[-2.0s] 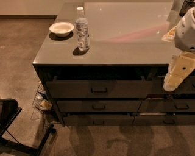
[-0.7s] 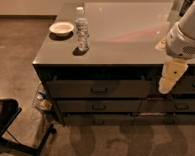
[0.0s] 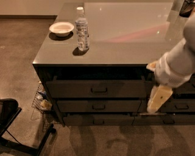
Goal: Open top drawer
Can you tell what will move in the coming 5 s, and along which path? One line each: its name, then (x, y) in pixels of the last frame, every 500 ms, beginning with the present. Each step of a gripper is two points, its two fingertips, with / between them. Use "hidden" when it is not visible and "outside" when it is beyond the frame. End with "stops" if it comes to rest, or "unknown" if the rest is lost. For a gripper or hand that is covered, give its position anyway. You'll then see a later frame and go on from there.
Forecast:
robot gripper with yellow fingers: (147, 67)/(151, 111) (136, 76)/(139, 116) (133, 72)/(135, 109) (131, 71)/(132, 105) (125, 76)/(126, 109) (125, 76)/(127, 109) (123, 77)/(126, 108) (124, 77)/(128, 108) (124, 77)/(129, 108) (122, 79)/(123, 102) (119, 81)/(119, 97)

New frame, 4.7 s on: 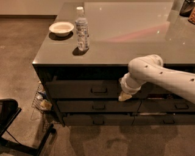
gray drawer with metal handle: (99, 87) (99, 89) (99, 90) (99, 90) (99, 90) (99, 91) (99, 91) (99, 91) (99, 92) (99, 94) (99, 94)
robot gripper with yellow fingers: (119, 80)/(120, 100) (119, 82)/(119, 96) (119, 83)/(119, 94) (119, 83)/(119, 94) (119, 84)/(119, 94) (119, 84)/(119, 94) (119, 85)/(119, 94) (119, 85)/(119, 94) (119, 89)/(120, 97) (119, 92)/(120, 99) (119, 91)/(121, 105)

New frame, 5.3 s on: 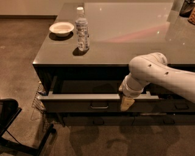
gray drawer with metal handle: (99, 94) (99, 94) (99, 94) (99, 95) (100, 99) (100, 102) (100, 103) (100, 106) (100, 107) stops
robot gripper with yellow fingers: (119, 89)/(122, 110) (120, 81)/(125, 116) (121, 87)/(125, 116) (123, 95)/(125, 117) (124, 102)/(126, 119) (125, 107)/(127, 120) (125, 109)/(128, 121) (126, 112)/(129, 123) (127, 112)/(130, 120) (130, 109)/(133, 116) (136, 102)/(139, 109)

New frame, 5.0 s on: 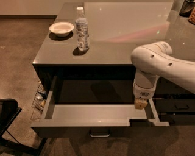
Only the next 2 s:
gray drawer with metal handle: (100, 108) (100, 108) (100, 112) stops
robot gripper with yellow fingers: (136, 102)/(139, 109) (130, 113)/(135, 118) (128, 122)/(132, 125) (127, 122)/(131, 125) (127, 122)/(131, 126)

